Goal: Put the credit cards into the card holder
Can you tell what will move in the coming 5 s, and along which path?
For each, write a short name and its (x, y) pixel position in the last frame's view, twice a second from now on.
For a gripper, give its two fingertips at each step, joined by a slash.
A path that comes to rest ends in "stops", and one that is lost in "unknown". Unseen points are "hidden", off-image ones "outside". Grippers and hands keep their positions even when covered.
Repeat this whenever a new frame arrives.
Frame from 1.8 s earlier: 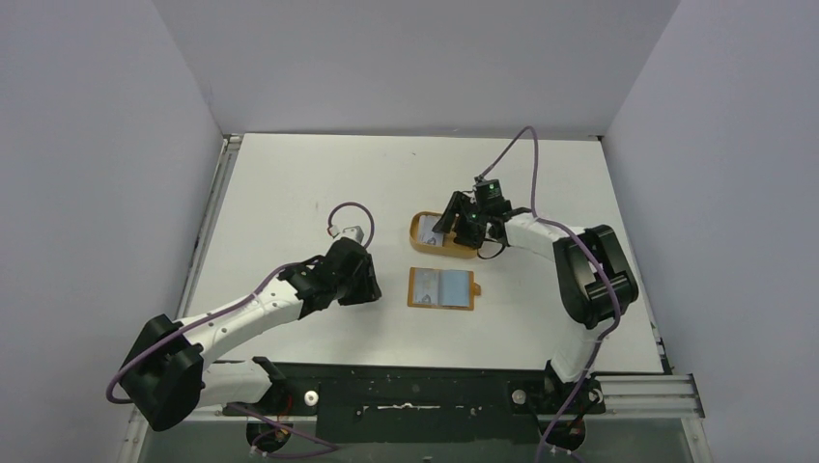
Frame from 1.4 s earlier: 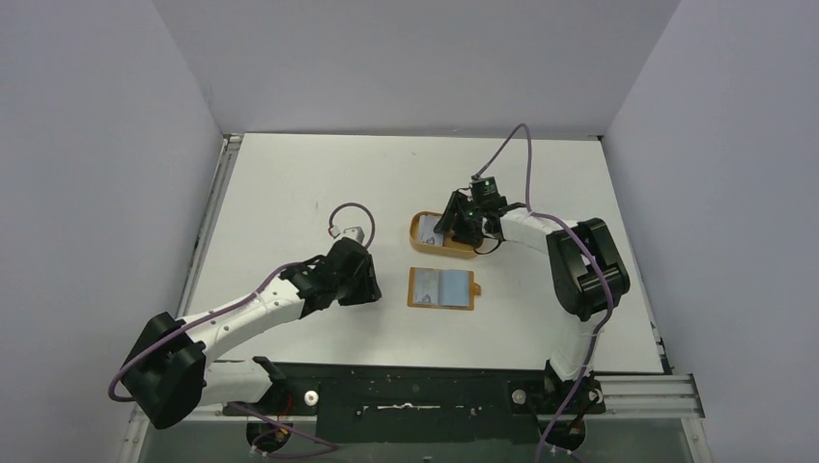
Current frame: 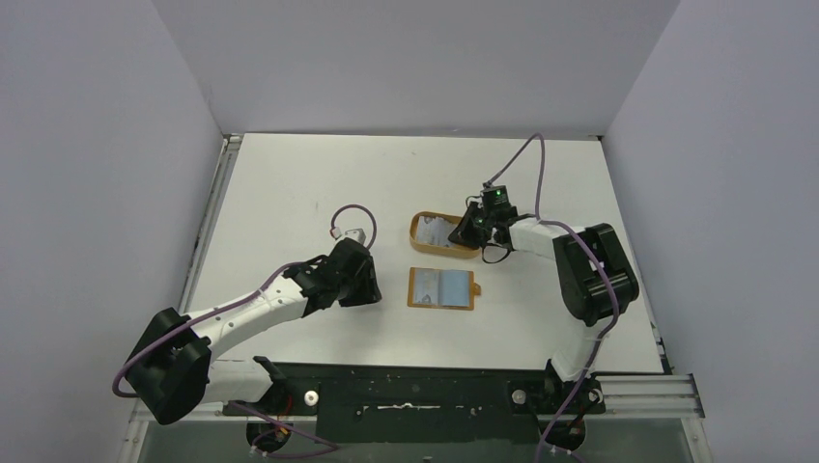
robot's left gripper: (368, 298)/(379, 296) (371, 276)/(383, 274) (385, 251)/(396, 249) (392, 240)/(404, 238) (395, 237)/(410, 234) (403, 235)/(415, 232) stops
robot's right gripper: (450, 237)/(451, 238) (435, 228)/(451, 232) (434, 229)/(450, 230) (459, 237)/(471, 237) (440, 227)/(452, 230) (431, 226)/(442, 230) (436, 229)/(442, 231) (439, 229)/(443, 230) (444, 232)/(446, 233) (439, 230)/(440, 230) (433, 225)/(433, 225)

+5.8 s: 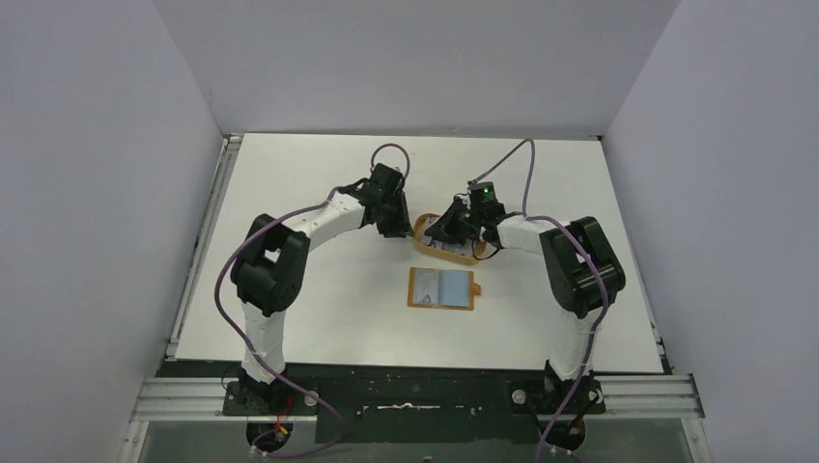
grey credit card: (442, 231) (440, 219) (440, 229) (472, 260) (482, 283) (477, 300) stops
robot's left gripper: (407, 234)/(411, 233) (392, 230)/(400, 228) (368, 236)/(389, 231) (381, 271)/(415, 273) (424, 279)/(452, 284) (432, 272)/(456, 277) (432, 278)/(446, 282) (434, 279)/(437, 279) (423, 271)/(445, 276) (420, 275)/(450, 284) (421, 275)/(441, 282)
robot's right gripper: (426, 233)/(426, 233) (441, 213)/(441, 213) (441, 231)/(441, 231) (468, 248)/(468, 248) (486, 305)/(486, 305) (476, 304)/(476, 304) stops

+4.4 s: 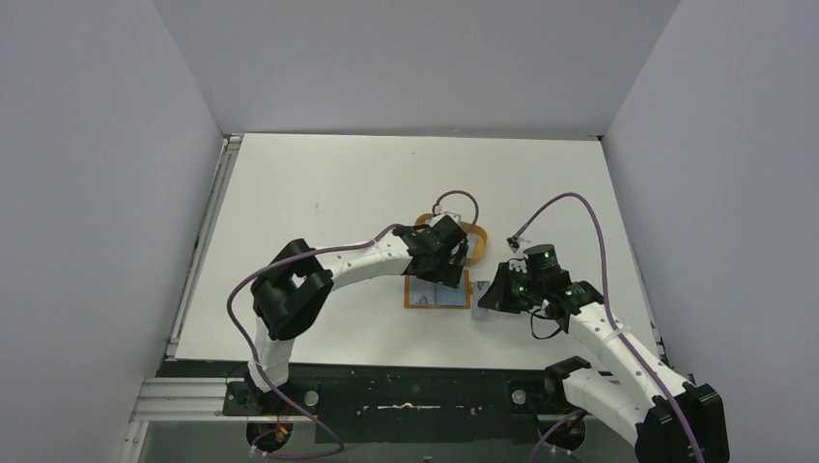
grey credit card: (481, 301) (480, 301) (473, 303) (468, 301) (468, 298) (467, 294) (469, 296) (466, 297) (458, 297) (449, 296) (435, 293)
robot's left gripper: (422, 273)/(452, 281) (421, 275)/(443, 283) (423, 275)/(440, 281) (425, 276)/(437, 280) (428, 277)/(434, 279) (429, 277)/(432, 277) (430, 277)/(431, 277) (431, 277)/(431, 277) (426, 277)/(430, 278) (415, 274)/(433, 278) (386, 282)/(408, 282)
robot's right gripper: (480, 303)/(480, 303) (480, 304)/(480, 304) (471, 312)/(471, 312) (467, 303)/(467, 303) (464, 295)/(464, 295) (465, 297)/(465, 297) (466, 300)/(466, 300) (465, 300)/(465, 300) (454, 301)/(454, 301) (445, 299)/(445, 299) (430, 295)/(430, 295)

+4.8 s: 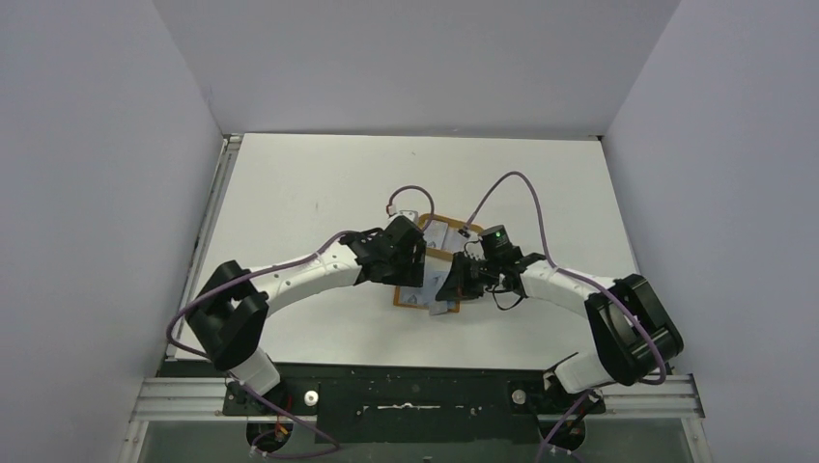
grey credit card: (440, 294) (426, 289) (416, 285) (435, 286) (432, 288) (430, 290) (426, 291) stops
robot's left gripper: (397, 278)/(419, 280) (380, 282)/(403, 280) (375, 275)/(397, 272) (374, 284)/(391, 280) (377, 288)/(393, 284) (384, 287)/(398, 283) (391, 286)/(401, 283) stops
robot's right gripper: (437, 298)/(437, 298) (415, 295)/(415, 295) (421, 282)/(421, 282) (434, 287)/(434, 287) (433, 294)/(433, 294) (430, 294)/(430, 294) (425, 295)/(425, 295) stops

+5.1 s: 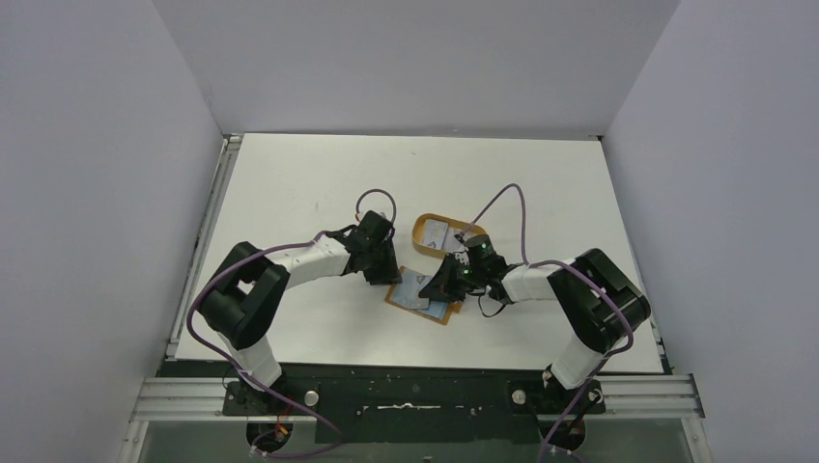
orange card holder with blue sleeves: (424, 295) (425, 295) (429, 295) (432, 294) (434, 295) (439, 294) (445, 294) (448, 297) stops
robot's left gripper: (396, 282)/(401, 280) (398, 281)/(398, 281) (402, 281)/(402, 281) (403, 282)/(403, 282) (405, 282)/(405, 282) (411, 289)/(411, 289) (414, 292)/(414, 292) stops
robot's right gripper: (421, 294)/(421, 294) (424, 294)/(424, 294) (429, 294)/(429, 294) (429, 293)/(429, 293) (423, 292)/(423, 292) (424, 287)/(434, 293) (424, 290)/(438, 294) (435, 291)/(454, 294) (439, 293)/(447, 293) (450, 297)/(450, 297) (450, 299)/(450, 299)

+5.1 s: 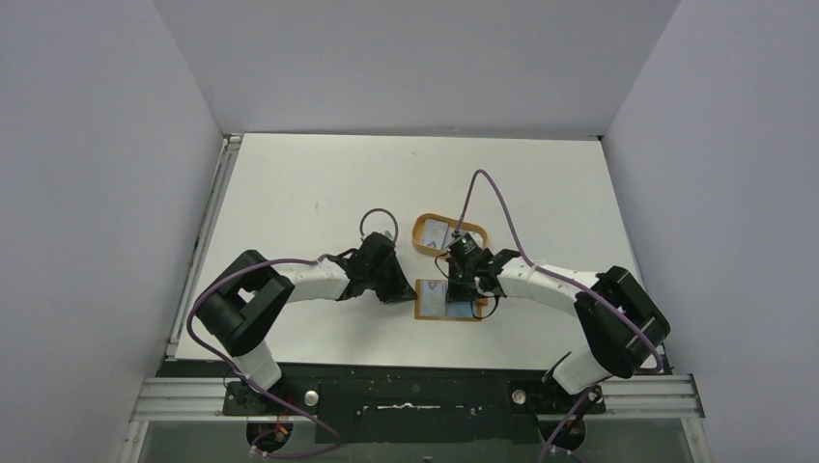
robot's left gripper: (416, 297)/(416, 297) (417, 297)/(417, 297) (397, 298)/(403, 296) (348, 279)/(377, 273) (353, 292)/(384, 285) (391, 294)/(420, 293) (390, 294)/(419, 296) (379, 293)/(407, 291) (361, 287)/(388, 280) stops
robot's right gripper: (448, 299)/(448, 299) (443, 299)/(443, 299) (450, 280)/(461, 279) (478, 254)/(509, 258) (474, 259)/(501, 263) (468, 298)/(493, 298) (467, 302)/(486, 301) (469, 287)/(492, 288) (442, 225)/(463, 234) (434, 231)/(450, 238) (438, 234)/(446, 238)

